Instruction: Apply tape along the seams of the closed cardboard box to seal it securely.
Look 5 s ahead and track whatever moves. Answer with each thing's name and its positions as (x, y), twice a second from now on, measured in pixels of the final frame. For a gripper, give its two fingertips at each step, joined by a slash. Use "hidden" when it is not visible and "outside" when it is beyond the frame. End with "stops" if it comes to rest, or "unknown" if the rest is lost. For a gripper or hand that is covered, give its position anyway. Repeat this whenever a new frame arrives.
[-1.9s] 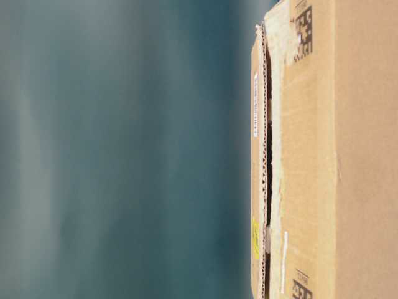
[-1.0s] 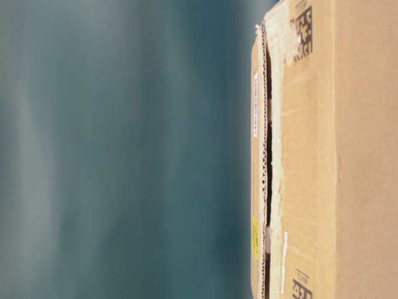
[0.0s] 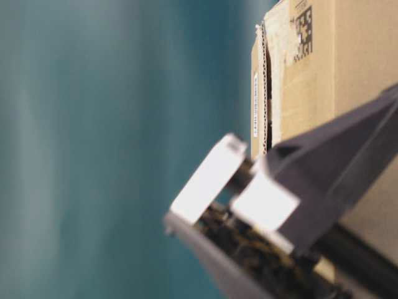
strip of tan tape: hidden hidden hidden (376, 59) (310, 93) (243, 129) (241, 153) (266, 165) stops
left gripper: (397, 84)/(397, 181) (397, 38)/(397, 125) (397, 81)/(397, 89) (333, 74)/(343, 88) (265, 113)/(275, 121) (197, 152)/(207, 155) (203, 180)/(212, 182) (242, 194)/(249, 198) (246, 195)/(254, 201) (244, 195)/(253, 200) (243, 195)/(252, 200)
right gripper: outside outside outside outside outside outside outside outside (119, 63)/(126, 61) (147, 124)/(156, 121) (223, 166)/(234, 161)

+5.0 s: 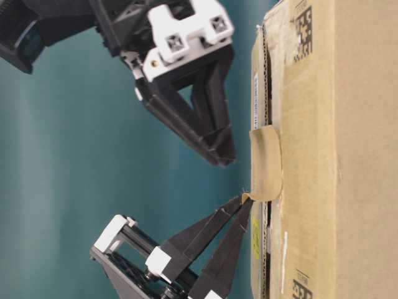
strip of tan tape: (266, 165) (270, 166) (272, 168) (275, 171) (275, 174) (274, 176) (275, 176) (273, 175) (271, 175) (271, 174) (275, 174)
left gripper: (243, 195)/(252, 200) (242, 195)/(252, 197) (236, 184)/(259, 204) (230, 173)/(266, 211) (230, 170)/(266, 217) (234, 175)/(266, 222) (235, 184)/(269, 227) (205, 187)/(240, 223) (180, 191)/(197, 207) (207, 188)/(217, 193) (268, 188)/(279, 194)
right gripper: (223, 166)/(233, 161) (262, 165)/(275, 163) (265, 165)/(278, 163) (268, 166)/(281, 163) (268, 166)/(281, 163) (268, 166)/(282, 164) (268, 159)/(282, 157) (252, 142)/(265, 140) (206, 154)/(215, 151) (205, 174)/(212, 171) (253, 187)/(260, 184)

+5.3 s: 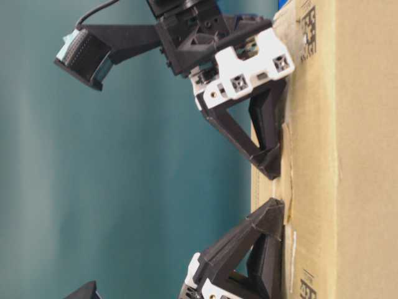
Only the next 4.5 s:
strip of tan tape: (282, 174) (283, 174) (273, 176) (275, 175) (283, 175) (283, 176) (280, 176) (275, 176) stops
left gripper: (275, 199)/(283, 202) (274, 210)/(282, 214) (213, 192)/(221, 197) (267, 152)/(280, 159) (284, 168)/(293, 173) (280, 197)/(286, 200) (259, 214)/(266, 217) (181, 234)/(188, 238) outside outside
right gripper: (271, 179)/(279, 176) (274, 143)/(281, 140) (195, 127)/(204, 123) (241, 189)/(250, 186) (277, 183)/(285, 179) (281, 142)/(289, 138) (249, 109)/(258, 105) (129, 61)/(137, 58) outside outside

